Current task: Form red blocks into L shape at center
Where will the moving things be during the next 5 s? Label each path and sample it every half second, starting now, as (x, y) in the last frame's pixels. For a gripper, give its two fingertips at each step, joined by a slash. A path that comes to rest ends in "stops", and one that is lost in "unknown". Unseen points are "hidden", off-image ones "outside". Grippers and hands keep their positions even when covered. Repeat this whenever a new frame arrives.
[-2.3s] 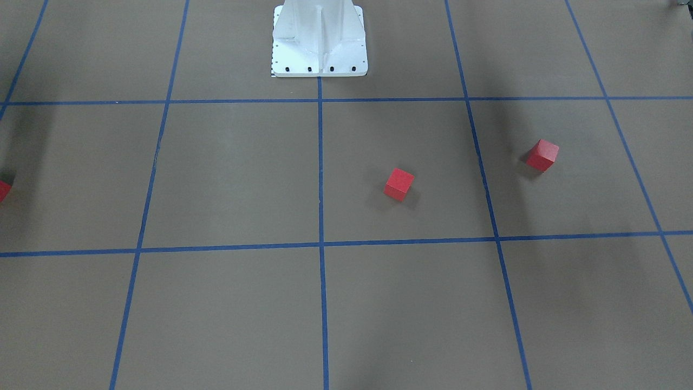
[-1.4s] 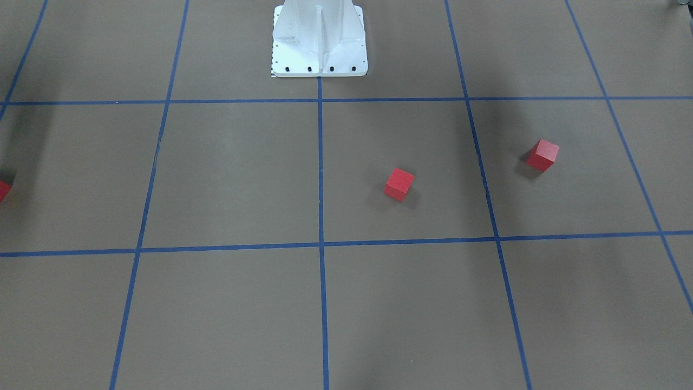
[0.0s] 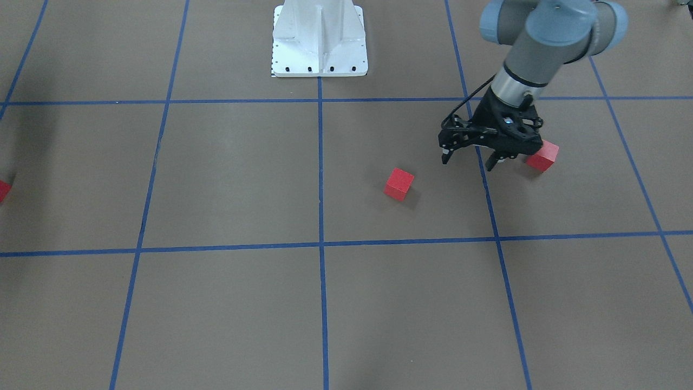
red block: (400, 184) (400, 184) (400, 184) (400, 184) (400, 184) (400, 184) (399, 184) (393, 186) (367, 192) (341, 199) (325, 203)
robot's left gripper: (486, 169)/(445, 162) (430, 172)/(391, 164) (418, 178)/(381, 170) (419, 182)/(383, 175) (418, 188)/(382, 180) (414, 186)/(378, 178) (414, 186)/(379, 179) (406, 189)/(382, 184) (383, 190)/(362, 186) (344, 202)/(321, 203) (334, 204)/(312, 206)

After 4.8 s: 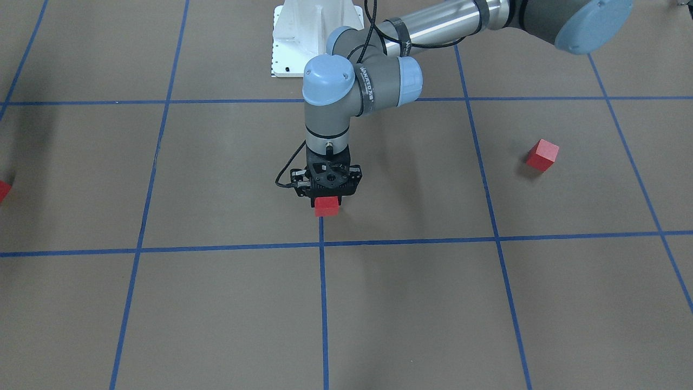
red block: (1, 191) (1, 191) (1, 191) (1, 191) (1, 191) (1, 191) (1, 191) (1, 191) (1, 191) (19, 192) (54, 194)
robot's left gripper: (335, 204)/(313, 206) (335, 204)/(312, 206) (341, 203)/(308, 205) (344, 201)/(303, 203) (369, 202)/(327, 204) (378, 204)/(337, 207) (382, 205)/(342, 209) (384, 206)/(343, 210) (385, 207)/(344, 210) (386, 207)/(344, 211) (435, 207)/(393, 210)
robot's right gripper: outside outside outside outside outside outside outside outside (2, 187)/outside outside (19, 196)/outside

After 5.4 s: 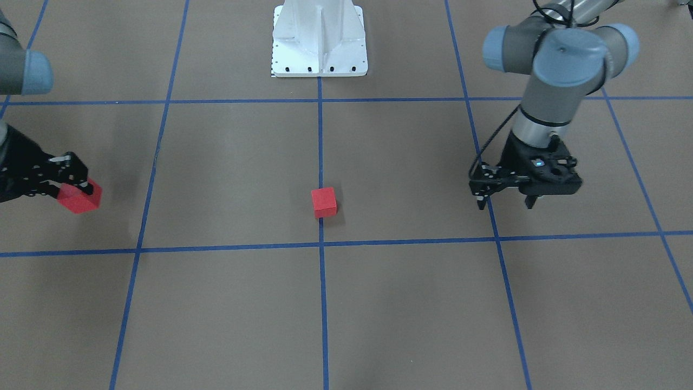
red block: (79, 196) (168, 176) (256, 157) (309, 151) (318, 161) (326, 170) (324, 176) (322, 183) stops
robot's left gripper: (524, 207)/(480, 207) (594, 206)/(546, 206) (598, 206)/(551, 205) (600, 206)/(554, 206) stops
robot's right gripper: (88, 193)/(64, 199) (211, 171)/(189, 179) (286, 143)/(264, 149) (331, 149)/(309, 152) (337, 164)/(316, 166) (334, 175)/(313, 176) (333, 183)/(312, 184) (332, 186)/(311, 187) (332, 187)/(311, 188) (336, 188)/(305, 190) (340, 190)/(301, 192)

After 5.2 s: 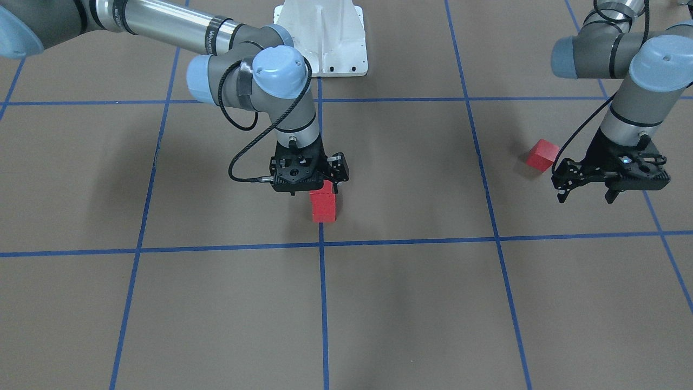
red block: (542, 155) (542, 155) (542, 155) (542, 155) (542, 155) (542, 155) (542, 155) (543, 155) (544, 155) (546, 155) (530, 166)
robot's left gripper: (609, 199)/(565, 198) (611, 178)/(571, 176) (564, 164)/(528, 157) (562, 157)/(526, 146) (562, 158)/(526, 147) (563, 160)/(527, 150) (561, 165)/(526, 156) (560, 166)/(525, 156) (561, 164)/(527, 155) (554, 162)/(531, 156) (545, 158)/(524, 153)
robot's right gripper: (331, 193)/(291, 195) (273, 210)/(231, 213) (211, 227)/(167, 234) (202, 230)/(157, 237) stops

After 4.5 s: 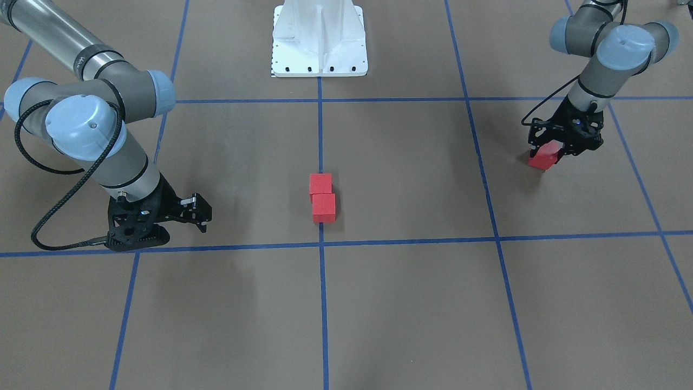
red block: (546, 155) (529, 166) (513, 177) (475, 190) (429, 202) (396, 195) (363, 188) (358, 195) (357, 200) (354, 201) (351, 203)
robot's left gripper: (553, 162)/(531, 156) (545, 159)/(524, 153) (532, 177)/(512, 181) (481, 194)/(470, 210) (435, 190)/(430, 210) (397, 175)/(397, 195) (363, 177)/(364, 197) (363, 183)/(365, 203) (363, 198)/(364, 218) (358, 199)/(360, 219) (356, 193)/(357, 214)
robot's right gripper: (203, 230)/(159, 237) (204, 230)/(159, 237) (202, 231)/(157, 238) (198, 231)/(152, 238) (191, 219)/(147, 227) (210, 188)/(167, 200) (234, 176)/(193, 188) (215, 174)/(171, 186) (209, 172)/(164, 184) stops

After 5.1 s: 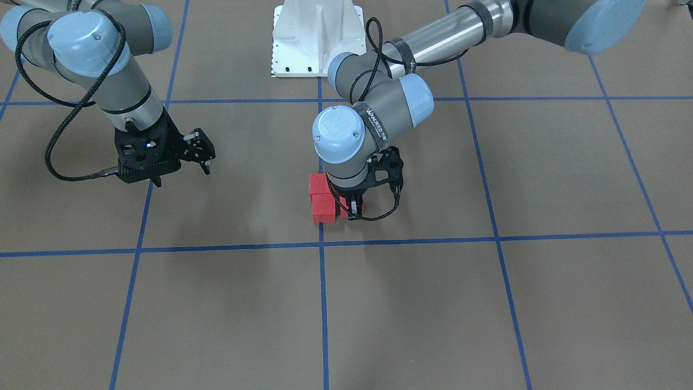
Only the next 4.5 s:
robot's left gripper: (356, 193)/(357, 214) (355, 193)/(357, 214) (354, 193)/(355, 214) (351, 194)/(353, 214) (351, 194)/(353, 214) (351, 194)/(353, 214) (348, 191)/(350, 213) (346, 183)/(348, 218) (355, 188)/(355, 225) (420, 187)/(403, 222)
robot's right gripper: (206, 173)/(162, 184) (206, 173)/(162, 184) (205, 173)/(161, 184) (205, 172)/(160, 184) (205, 172)/(161, 184) (206, 172)/(161, 183) (206, 171)/(161, 183) (206, 171)/(161, 183) (206, 166)/(161, 178) (196, 161)/(149, 172)

